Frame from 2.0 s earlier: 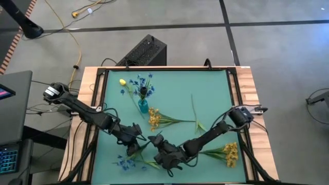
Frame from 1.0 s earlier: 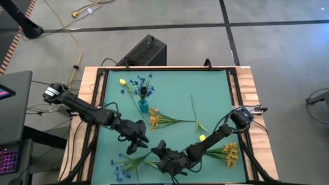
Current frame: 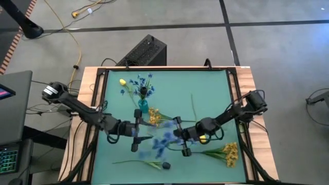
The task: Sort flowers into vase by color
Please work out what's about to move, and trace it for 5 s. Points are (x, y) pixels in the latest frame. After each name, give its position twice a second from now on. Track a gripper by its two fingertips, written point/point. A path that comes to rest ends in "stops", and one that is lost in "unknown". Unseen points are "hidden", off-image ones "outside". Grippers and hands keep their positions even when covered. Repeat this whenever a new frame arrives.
blue flower bunch: (162, 140) (149, 127) (145, 119) (145, 116) (132, 109) (122, 97) (124, 91) (126, 89) (130, 90) (134, 92) (136, 94)
robot's left gripper: (156, 127)/(156, 137) (159, 127)/(158, 136) (160, 122)/(159, 130) (158, 123)/(158, 124) (145, 118)/(145, 119) (135, 100)/(135, 100) (137, 94)/(138, 94) (138, 93)/(139, 93) (140, 94)/(140, 95) (144, 96)/(145, 97) (143, 97)/(145, 99)
robot's right gripper: (166, 141)/(166, 141) (159, 131)/(159, 130) (158, 125)/(158, 125) (158, 129)/(158, 125) (159, 136)/(159, 124) (159, 138)/(158, 126) stops

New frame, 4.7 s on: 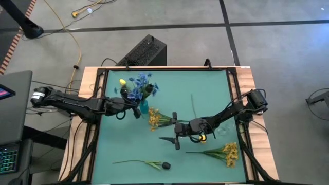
robot's left gripper: (144, 97)/(144, 97) (143, 97)/(145, 102) (141, 95)/(144, 100) (140, 95)/(142, 100) (137, 100)/(138, 106) (130, 107)/(130, 112) (121, 120)/(120, 126) (121, 148)/(119, 155) (138, 159)/(137, 165) (143, 159)/(143, 165) (142, 158)/(141, 163)
robot's right gripper: (159, 138)/(158, 127) (159, 138)/(158, 127) (159, 138)/(158, 127) (159, 138)/(158, 127) (159, 138)/(158, 127) (159, 139)/(158, 128) (160, 143)/(159, 131) (161, 150)/(159, 138) (162, 158)/(160, 146) stops

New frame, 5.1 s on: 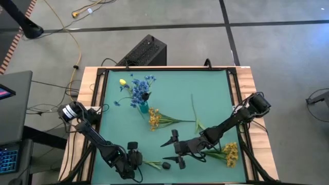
black tulip: (144, 164) (144, 160) (143, 156) (142, 152) (146, 161) (153, 136) (156, 128) (160, 121) (162, 116) (162, 115) (162, 113)
robot's left gripper: (141, 158)/(141, 163) (142, 159)/(142, 159) (144, 152)/(144, 152) (137, 149)/(137, 149) (141, 155)/(141, 155) (150, 132)/(150, 132) (156, 116)/(156, 116) (158, 114)/(158, 114) (158, 113)/(158, 113) stops
robot's right gripper: (163, 159)/(161, 147) (163, 159)/(161, 147) (168, 158)/(166, 146) (169, 154)/(170, 141) (169, 143)/(172, 131) (167, 137)/(169, 126) (163, 132)/(165, 121) (162, 119)/(161, 108) (155, 120)/(154, 109) (153, 115)/(152, 108) (152, 112)/(152, 112)

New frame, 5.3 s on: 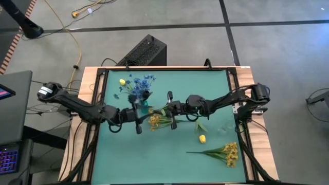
black tulip: (163, 110) (163, 103) (163, 98) (162, 99) (160, 99) (157, 100) (151, 98) (151, 98) (153, 102) stops
robot's left gripper: (153, 107)/(154, 113) (136, 116)/(136, 124) (132, 105)/(134, 111) (135, 98)/(137, 103) (136, 96)/(138, 101) (136, 95)/(139, 100) (138, 96)/(141, 101) (139, 96)/(141, 101) (139, 96)/(141, 101) (139, 96)/(141, 101) (137, 100)/(139, 105)
robot's right gripper: (154, 111)/(154, 111) (154, 101)/(154, 101) (154, 96)/(154, 96) (154, 96)/(154, 96) (153, 96)/(153, 96) (150, 98)/(150, 97) (145, 97)/(145, 97) (147, 98)/(147, 98) (146, 104)/(146, 100) (150, 106)/(151, 97) (171, 109)/(172, 100)

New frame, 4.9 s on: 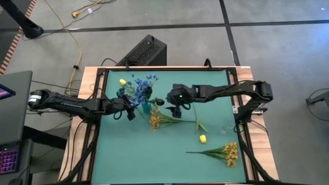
orange flower bunch: (167, 120) (167, 120) (167, 120) (166, 121) (166, 123) (169, 125) (191, 117) (209, 108) (212, 109) stops
robot's left gripper: (137, 99)/(139, 104) (133, 106)/(135, 112) (136, 113)/(137, 120) stops
robot's right gripper: (165, 108)/(166, 99) (182, 118)/(183, 109) (179, 125)/(180, 116) (178, 124)/(179, 116) (178, 122)/(178, 121) (173, 133)/(173, 132) (201, 118)/(202, 117) (217, 117)/(217, 116) (218, 116)/(219, 115) stops

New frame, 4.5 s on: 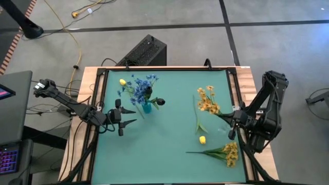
orange flower bunch: (213, 106) (213, 107) (212, 107) (205, 110) (192, 116) (187, 119) (187, 119) (187, 120) (187, 120) (186, 120) (192, 117)
robot's right gripper: (219, 115)/(219, 115) (219, 115)/(219, 114) (219, 117)/(220, 116) (219, 118)/(220, 116) (219, 120)/(221, 115) (208, 122)/(211, 116) (189, 118)/(192, 110) (186, 124)/(188, 114) (181, 123)/(184, 114) (182, 121)/(183, 119) (185, 117)/(186, 116)

